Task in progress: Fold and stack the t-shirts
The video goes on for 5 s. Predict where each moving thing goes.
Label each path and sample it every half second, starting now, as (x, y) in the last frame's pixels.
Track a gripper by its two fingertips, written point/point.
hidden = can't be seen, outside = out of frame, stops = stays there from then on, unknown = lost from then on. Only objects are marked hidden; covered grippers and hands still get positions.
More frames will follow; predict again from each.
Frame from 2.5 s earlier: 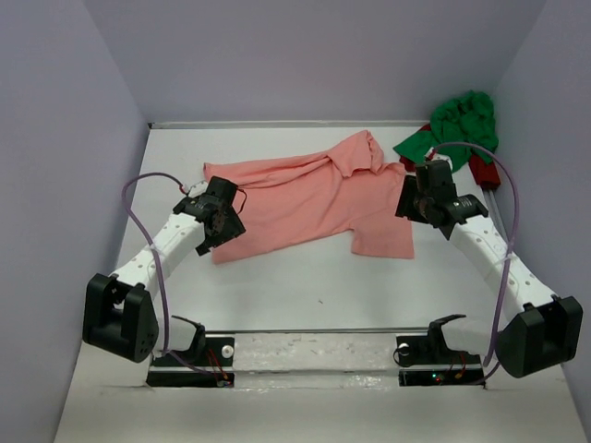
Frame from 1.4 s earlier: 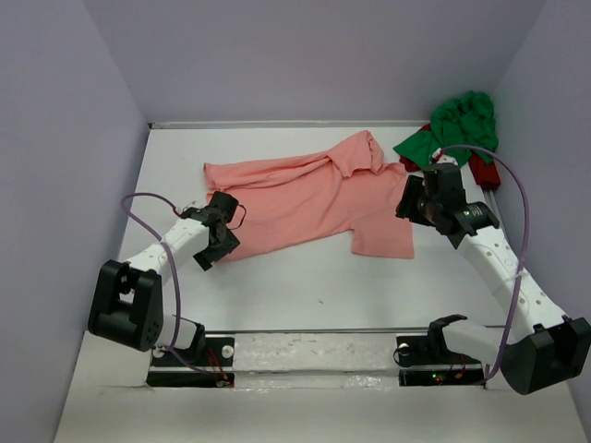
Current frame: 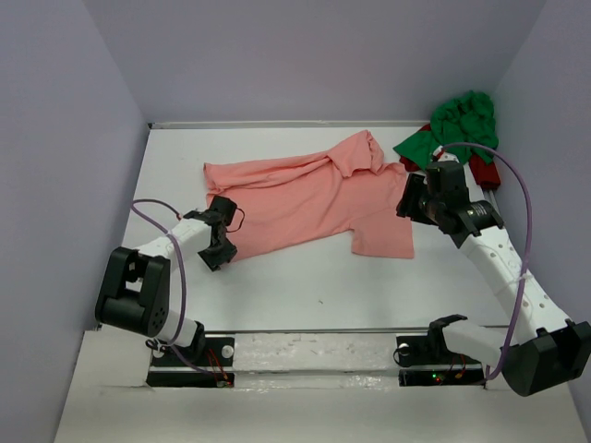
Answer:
pink t-shirt: (314, 199) (314, 199) (314, 199) (314, 199) (314, 200) (313, 200) (320, 190) (338, 174) (333, 182) (313, 212) (313, 216)
robot's left gripper: (218, 267)/(227, 261) (227, 260)/(227, 260) (224, 258)/(224, 258) (220, 255)/(220, 255) (220, 255)/(220, 255) (219, 255)/(219, 255) (208, 211)/(208, 211) (187, 165)/(187, 165) (93, 128)/(93, 128) (95, 119)/(95, 119) (24, 133)/(24, 133)
robot's right gripper: (399, 207)/(416, 211) (401, 221)/(419, 226) (395, 243)/(416, 251) (400, 248)/(417, 258) (405, 253)/(417, 261) (409, 253)/(409, 253) (430, 193)/(430, 193) (491, 95)/(491, 95) (556, 72)/(556, 72) (544, 87)/(544, 87) (585, 85)/(585, 85)

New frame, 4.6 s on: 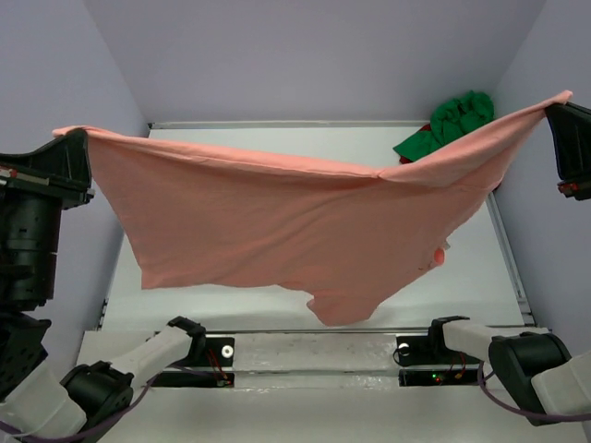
pink t-shirt: (309, 218) (314, 216) (309, 269) (314, 252) (318, 236) (316, 233) (311, 231) (304, 227) (303, 233) (365, 166) (309, 199)
robot's left gripper: (85, 122)/(85, 122) (23, 133)/(23, 133) (9, 146)/(9, 146) (203, 139)/(203, 139) (211, 182)/(211, 182) (205, 169)/(205, 169) (199, 172)/(199, 172) (184, 177)/(184, 177) (186, 174)/(186, 174) (164, 129)/(164, 129) (91, 139)/(91, 139)
robot's right gripper: (560, 91)/(560, 91) outside outside (414, 88)/(414, 88) (383, 131)/(383, 131) (375, 118)/(375, 118) (380, 124)/(380, 124) (372, 111)/(372, 111) (383, 129)/(383, 129) (490, 68)/(490, 68) (542, 69)/(542, 69)

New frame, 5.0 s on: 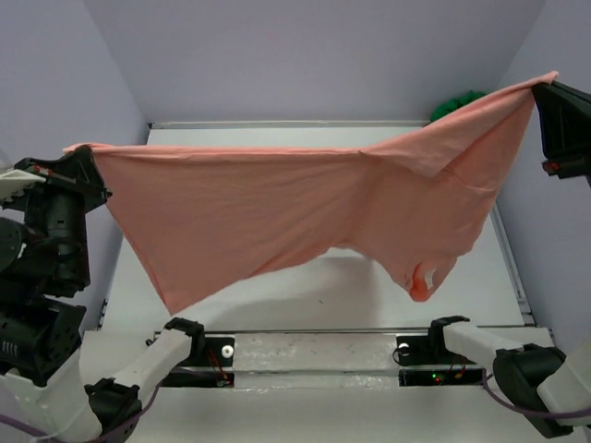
pink t-shirt: (309, 199) (304, 184) (356, 142) (301, 239) (303, 219) (305, 199) (310, 189) (333, 179) (337, 229) (324, 260) (318, 238)
robot's left gripper: (91, 139)/(91, 139) (131, 83)/(131, 83) (23, 144)/(23, 144) (45, 144)/(45, 144) (176, 157)/(176, 157) (191, 150)/(191, 150) (192, 145)/(192, 145) (174, 106)/(174, 106) (97, 173)/(97, 173) (166, 159)/(166, 159) (198, 163)/(198, 163)
robot's right gripper: (542, 68)/(542, 68) (452, 38)/(452, 38) outside outside (423, 87)/(423, 87) (399, 109)/(399, 109) (389, 123)/(389, 123) (490, 77)/(490, 77) (526, 140)/(526, 140) (448, 95)/(448, 95) (382, 118)/(382, 118)

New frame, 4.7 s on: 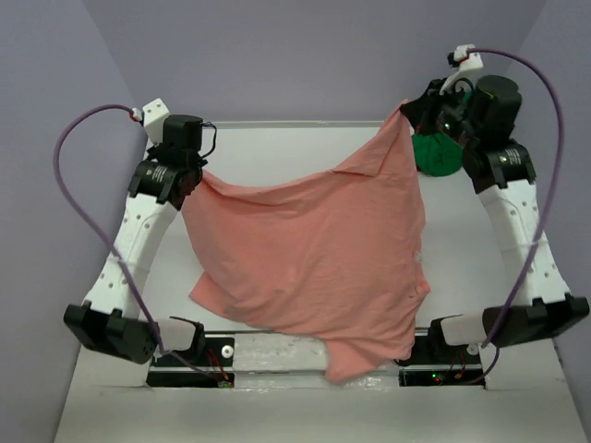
pink t-shirt: (322, 256) (315, 226) (312, 217) (313, 209) (341, 182) (340, 243) (331, 250) (318, 234) (304, 218) (311, 220) (325, 227)
robot's left gripper: (184, 160)/(184, 160) (205, 163)/(205, 163) (205, 155)/(205, 155) (202, 135)/(202, 135) (119, 141)/(119, 141) (136, 176)/(136, 176) (136, 167)/(136, 167) (134, 176)/(134, 176) (85, 198)/(85, 198) stops
robot's right gripper: (403, 104)/(403, 104) (372, 117)/(372, 117) (370, 115)/(370, 115) (392, 98)/(392, 98) (503, 79)/(503, 79) (512, 122)/(512, 122) (479, 96)/(479, 96) (493, 111)/(493, 111) (526, 98)/(526, 98) (523, 91)/(523, 91) (567, 118)/(567, 118)

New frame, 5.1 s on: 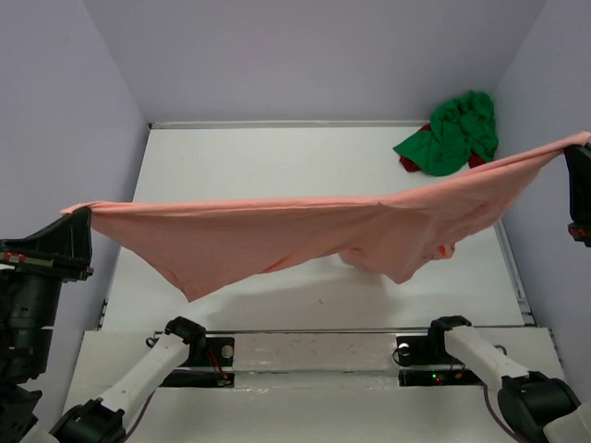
pink t-shirt: (328, 228) (344, 256) (331, 252) (311, 194) (307, 190) (302, 183) (301, 186) stops
robot's left gripper: (90, 199)/(90, 199) (69, 193)/(69, 193) (215, 158)/(215, 158) (198, 146)/(198, 146) (206, 147)/(206, 147) (191, 130)/(191, 130) (174, 142)/(198, 131) (176, 166)/(204, 152) (192, 236)/(215, 226) (196, 251)/(217, 241) (199, 241)/(211, 235)
robot's right gripper: (580, 129)/(580, 129) (588, 92)/(588, 92) (411, 92)/(411, 92) (390, 102)/(390, 102) (381, 103)/(381, 103) (385, 105)/(385, 105) (376, 110)/(399, 105) (383, 124)/(407, 126) (381, 137)/(396, 139) stops

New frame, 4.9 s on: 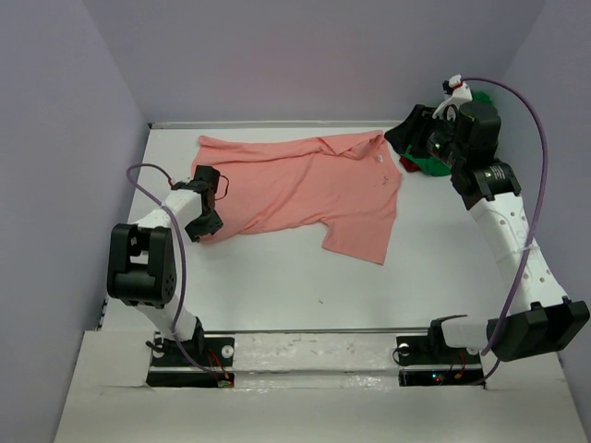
robot's left gripper: (198, 240)/(211, 233) (206, 233)/(206, 233) (183, 216)/(183, 216) (182, 214)/(182, 214) (189, 216)/(189, 216) (202, 232)/(205, 230) (194, 235)/(202, 229) (188, 241)/(197, 235) (189, 236)/(197, 230) (192, 237)/(199, 232) (193, 229)/(193, 229)
robot's right gripper: (385, 133)/(400, 134) (380, 137)/(395, 138) (378, 139)/(393, 140) (378, 139)/(393, 140) (376, 141)/(391, 142) (377, 140)/(392, 141) (377, 140)/(392, 140) (377, 139)/(392, 140) (376, 140)/(391, 140) (376, 139)/(391, 139) (389, 160)/(407, 166)

